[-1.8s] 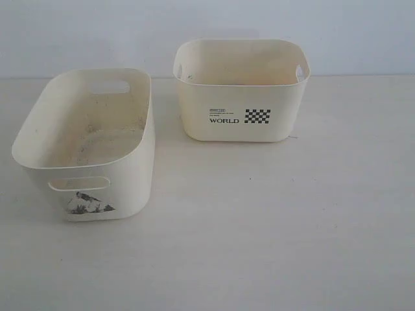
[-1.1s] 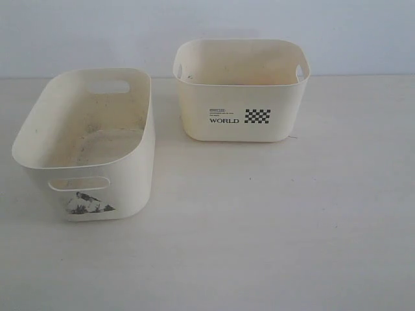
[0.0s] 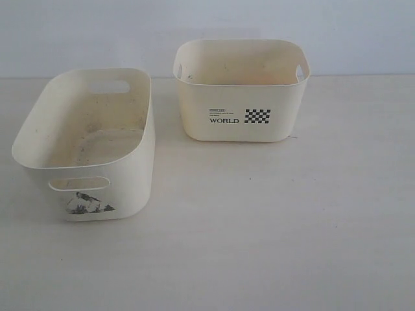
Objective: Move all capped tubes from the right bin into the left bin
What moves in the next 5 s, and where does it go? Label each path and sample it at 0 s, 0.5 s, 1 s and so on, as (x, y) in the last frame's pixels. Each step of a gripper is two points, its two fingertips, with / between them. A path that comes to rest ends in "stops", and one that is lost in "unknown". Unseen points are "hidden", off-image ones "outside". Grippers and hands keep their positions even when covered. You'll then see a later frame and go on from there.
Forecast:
robot's right gripper: outside outside outside outside outside outside (280, 2)/(280, 2) (253, 36)/(253, 36) (239, 80)/(240, 80) (221, 93)/(248, 92) (221, 109)/(248, 108)

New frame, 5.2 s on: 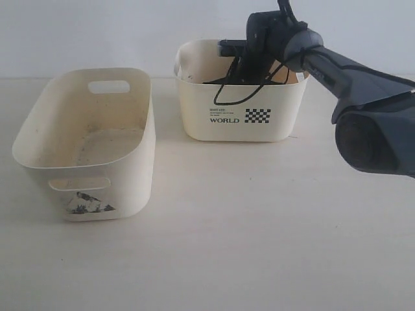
blue-capped clear tube: hidden hidden hidden hidden hidden hidden (182, 25) (204, 16) (241, 2) (167, 34) (132, 43)
robot's right gripper: (220, 112)/(247, 112) (227, 92)/(236, 92) (231, 72)/(231, 72) (213, 97)/(237, 95) (217, 113)/(240, 111) (218, 103)/(233, 102) (161, 20)/(177, 23) (207, 17)/(222, 20) outside (160, 34)/(169, 37) (121, 44)/(132, 48)

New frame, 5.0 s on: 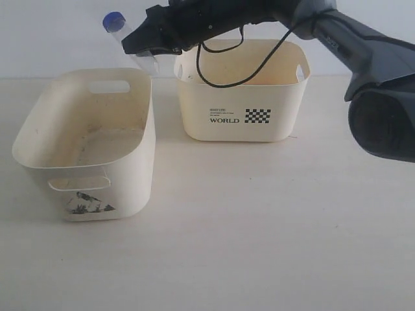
blue-capped clear tube: (132, 43) (196, 22) (164, 73) (113, 145) (83, 186) stops
robot's right gripper: (121, 44)/(132, 48) (184, 24)/(197, 27) (187, 83)/(203, 83) (79, 112)/(103, 100) (179, 112)/(179, 112) (300, 22)/(300, 22) (246, 46)/(246, 46) (245, 69)/(245, 69) (247, 82)/(250, 81) (234, 82)/(257, 77) (236, 106)/(261, 100)

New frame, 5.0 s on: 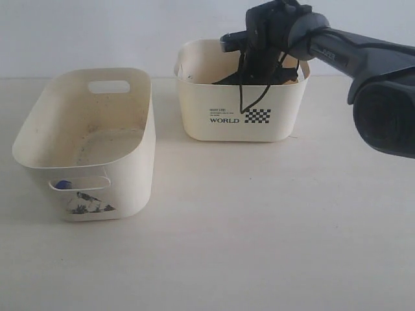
orange-capped clear tube: hidden hidden hidden hidden (209, 21) (201, 27) (205, 54) (191, 75) (107, 77) (84, 132) (91, 170)
robot's right gripper: (236, 106)/(261, 100) (238, 111)/(264, 105) (238, 114)/(263, 108) (235, 105)/(250, 103) (231, 49)/(247, 48) (219, 16)/(234, 18) outside (161, 107)/(173, 108) (56, 78)/(76, 76) (51, 87)/(90, 88) (126, 99)/(126, 99)

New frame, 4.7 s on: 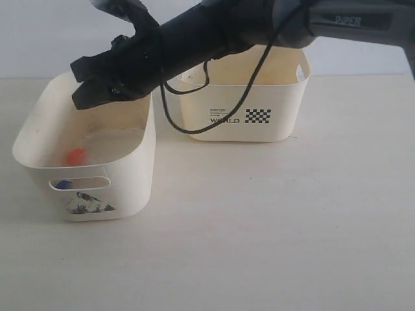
robot's right gripper: (70, 100)/(73, 100) (186, 119)/(186, 119) outside outside (230, 47)/(230, 47) (212, 72)/(212, 72) (206, 76)/(206, 76) (203, 85)/(206, 87) (191, 85)/(210, 95) (192, 93)/(212, 101) (191, 96)/(211, 103)

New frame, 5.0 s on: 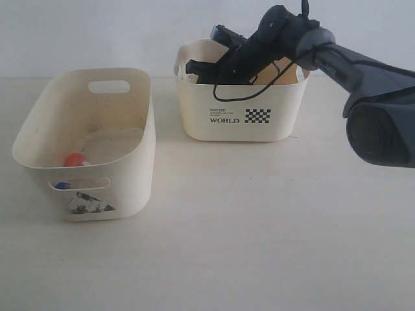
robot's right gripper: (191, 96)/(211, 103) (182, 101)/(202, 109) (184, 112)/(203, 120) (198, 104)/(198, 104) (191, 82)/(213, 91) (184, 97)/(211, 107) (182, 108)/(205, 117) (192, 114)/(199, 117) (192, 108)/(211, 112) (191, 109)/(213, 115) (182, 104)/(204, 108)

